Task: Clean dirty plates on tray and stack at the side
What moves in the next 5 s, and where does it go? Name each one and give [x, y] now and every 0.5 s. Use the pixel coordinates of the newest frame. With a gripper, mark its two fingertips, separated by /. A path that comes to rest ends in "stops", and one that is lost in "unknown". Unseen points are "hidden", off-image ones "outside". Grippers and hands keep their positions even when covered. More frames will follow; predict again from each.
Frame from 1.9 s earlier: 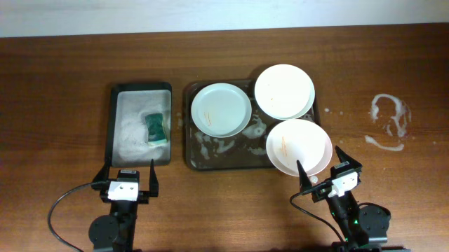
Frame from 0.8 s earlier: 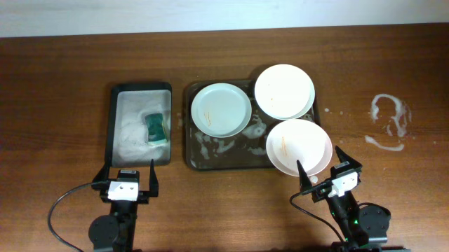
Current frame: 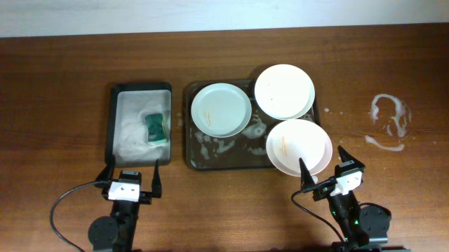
robot's left gripper: [116, 157]/[155, 161] [112, 148]/[154, 155] [117, 126]/[155, 131] [126, 125]/[160, 124] [128, 126]/[157, 121] [137, 130]/[161, 125] [145, 125]/[164, 121] [149, 131]/[163, 128] [156, 130]/[156, 130] [150, 118]/[150, 118] [149, 117]/[149, 117]
robot's right gripper: [302, 159]/[337, 147] [309, 150]/[348, 136] [301, 132]/[336, 114] [253, 96]/[279, 77] [242, 97]/[264, 96] [245, 100]/[267, 101] [239, 104]/[260, 104] [239, 104]/[261, 104] [240, 105]/[262, 105] [245, 108]/[259, 108] [248, 111]/[252, 111]

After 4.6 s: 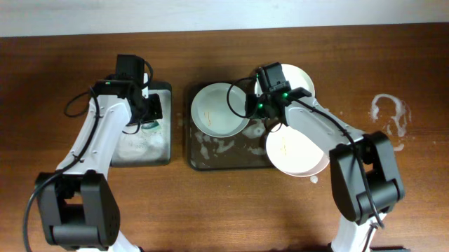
green and yellow sponge: [151, 122] [151, 122] [151, 122] [151, 122] [154, 118] [149, 117] [176, 116] [213, 127] [215, 128] [218, 130] [208, 120]
pale blue plate: [221, 110] [221, 111] [221, 112] [220, 118] [220, 124] stops
robot's left gripper: [149, 116]/[149, 116] [149, 117]/[149, 117] [149, 117]/[149, 117] [150, 116]/[150, 116] [157, 112]/[157, 112] [147, 111]/[147, 111] [170, 108]/[170, 108] [215, 122]/[215, 122] [203, 117]/[203, 117] [222, 126]/[222, 126] [205, 113]/[205, 113]
robot's right gripper: [247, 108]/[256, 108] [248, 111]/[252, 111] [248, 109]/[250, 109] [248, 120]/[249, 120] [250, 128]/[250, 128] stops

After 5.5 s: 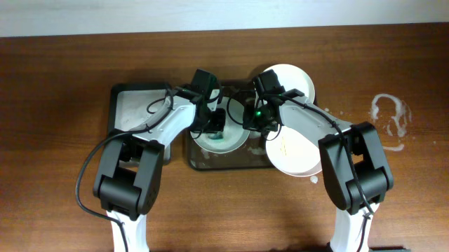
green and yellow sponge: [215, 132] [205, 126] [216, 139] [216, 143] [211, 143] [207, 144] [202, 125] [197, 100] stops
pale blue plate: [220, 125] [220, 125] [220, 126] [219, 127] [219, 127] [218, 128] [245, 109] [279, 85] [296, 69] [308, 55] [295, 62]
robot's left gripper: [219, 129]/[219, 129] [199, 120]/[199, 120] [216, 137]/[216, 137] [214, 122]/[214, 122] [193, 119]/[193, 119] [209, 141]/[209, 141] [197, 113]/[197, 113] [197, 98]/[197, 98] stops
robot's right gripper: [248, 126]/[248, 126] [248, 126]/[248, 126] [248, 126]/[248, 126] [248, 126]/[248, 126] [247, 126]/[247, 126] [247, 127]/[247, 127] [255, 127]/[255, 127] [315, 89]/[315, 89] [328, 77]/[328, 77] [328, 63]/[328, 63] [315, 65]/[315, 65]

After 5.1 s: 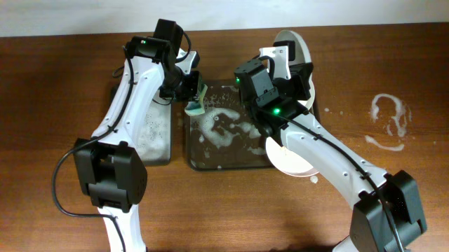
green and yellow sponge: [197, 100] [197, 100] [197, 100] [197, 99] [197, 98] [197, 96] [195, 95] [181, 93] [173, 92] stops
pale blue plate: [293, 63] [302, 73] [330, 90] [359, 108] [384, 123] stops
cream plate: [284, 92] [284, 92] [284, 92] [284, 92] [284, 92] [284, 92] [284, 92] [283, 92] [272, 96] [246, 113] [246, 112]
robot's left gripper: [197, 99]/[197, 99] [197, 99]/[197, 99] [197, 98]/[197, 98] [197, 98]/[197, 98] [197, 97]/[197, 97] [198, 93]/[198, 93] [197, 93]/[197, 93] [178, 89]/[178, 89] [173, 89]/[173, 89] stops
robot's right gripper: [311, 66]/[311, 66] [332, 74]/[332, 74] [369, 84]/[369, 84] [422, 123]/[422, 123] [410, 134]/[422, 148] [367, 93]/[381, 102] [298, 90]/[312, 92] [251, 100]/[265, 100] [234, 110]/[246, 110] [214, 115]/[227, 114] [286, 114]/[299, 118]

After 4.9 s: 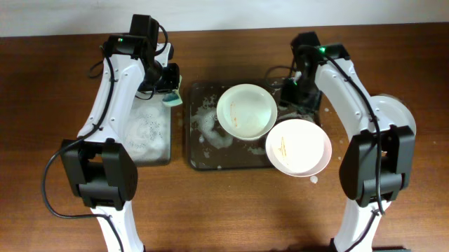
cream plate: [246, 112] [246, 112] [243, 108] [242, 106] [242, 106] [239, 108] [234, 110] [234, 110] [233, 111] [224, 115] [217, 118]
pale pink plate: [299, 148] [297, 147] [300, 131] [302, 124] stops
robot's right gripper: [282, 109]/[296, 113] [286, 125]/[298, 128] [278, 106]/[290, 109] [264, 84]/[279, 86] [248, 104]/[261, 104] [232, 114]/[244, 114] [220, 120]/[232, 121] [258, 91]/[272, 93] [259, 99]/[268, 98] [254, 109]/[258, 109] [244, 118]/[244, 118]

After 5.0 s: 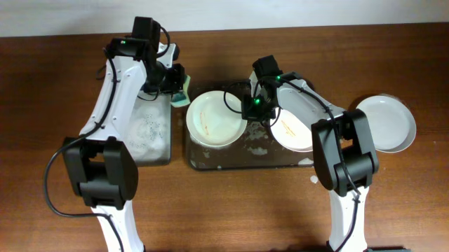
green and yellow sponge: [181, 92] [193, 105] [204, 118] [209, 126] [215, 127] [210, 114] [217, 120] [205, 117] [203, 105] [209, 106] [219, 121]
cream plate: [217, 118] [216, 117] [215, 116] [217, 118] [217, 116] [217, 112] [218, 113] [218, 113] [217, 108] [218, 109] [219, 113]
robot's left gripper: [181, 90]/[181, 90] [206, 110]/[206, 110] [204, 113]/[204, 113] [209, 121]/[209, 121] [219, 125]/[219, 125] [195, 103]/[195, 103] [222, 114]/[222, 114] [215, 120]/[215, 120] [194, 98]/[194, 98] [212, 103]/[212, 103] [224, 122]/[224, 122]

